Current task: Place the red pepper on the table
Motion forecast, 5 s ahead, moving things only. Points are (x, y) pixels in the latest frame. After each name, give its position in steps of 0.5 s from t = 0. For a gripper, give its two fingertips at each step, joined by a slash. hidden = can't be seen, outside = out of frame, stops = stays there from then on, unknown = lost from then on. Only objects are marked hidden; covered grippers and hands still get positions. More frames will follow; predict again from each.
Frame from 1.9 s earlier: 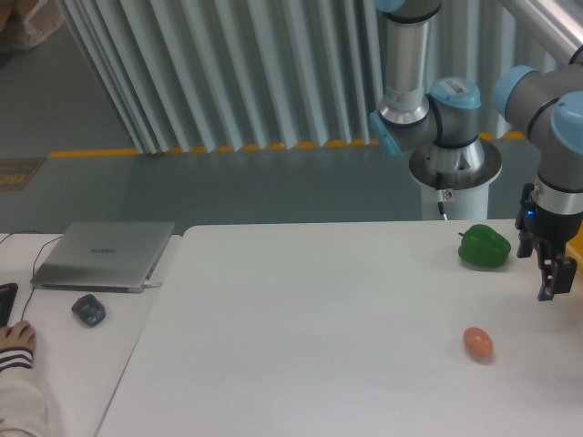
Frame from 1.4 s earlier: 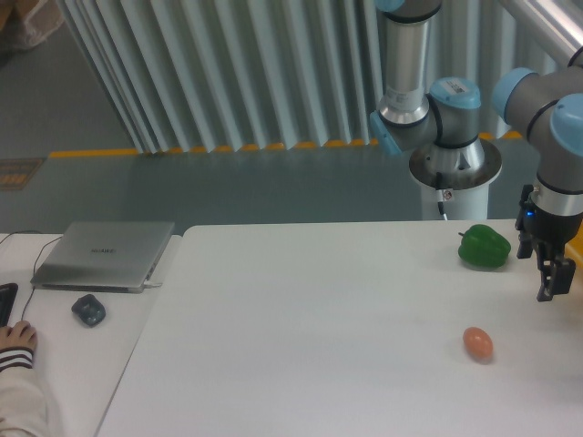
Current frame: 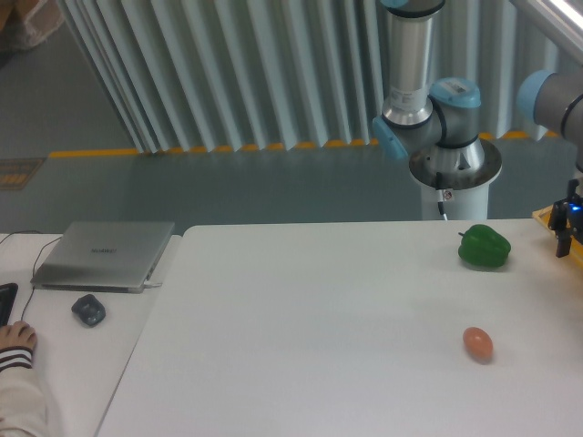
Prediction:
gripper: outside/(565, 256) outside/(577, 256) outside outside outside outside outside outside outside outside outside

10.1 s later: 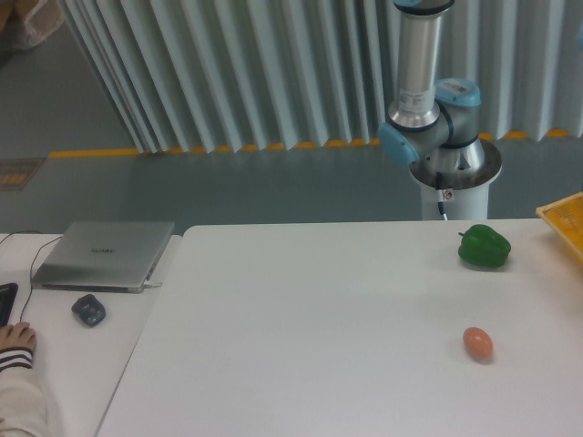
red pepper: hidden (531, 239) (510, 257) (500, 275) (498, 291) (498, 302) (493, 305) (488, 304) stops
gripper: outside (545, 245)/(512, 232) (525, 268)/(496, 252) (514, 278)/(485, 261) (513, 301)/(484, 284) (514, 311)/(486, 294) (510, 314)/(480, 296) (515, 314)/(479, 293) (515, 318)/(472, 290) (494, 297)/(465, 263) (481, 287)/(465, 249)

